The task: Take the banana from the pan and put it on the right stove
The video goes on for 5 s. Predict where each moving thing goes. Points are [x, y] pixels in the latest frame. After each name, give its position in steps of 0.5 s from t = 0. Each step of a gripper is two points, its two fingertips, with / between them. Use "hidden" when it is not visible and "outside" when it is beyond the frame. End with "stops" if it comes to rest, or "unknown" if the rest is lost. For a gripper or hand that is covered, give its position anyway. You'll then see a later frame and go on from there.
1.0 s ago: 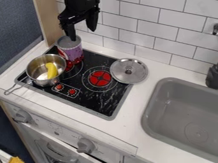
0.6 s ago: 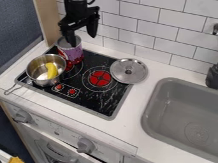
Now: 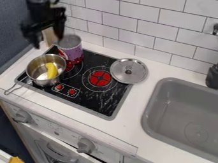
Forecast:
yellow toy banana: [52, 70] [52, 70] [52, 70] [51, 71] [50, 71] [58, 66] [72, 58] [85, 54] [91, 61] [93, 64] [95, 63]
black robot gripper: [37, 48]/[60, 39] [22, 63]/[46, 54] [34, 69]/[56, 63] [40, 75]/[59, 68] [43, 78]/[58, 74] [54, 73]/[65, 70] [68, 65]/[80, 62] [81, 61]/[92, 57] [87, 67]/[98, 64] [87, 70]/[101, 66] [85, 70]/[106, 65]

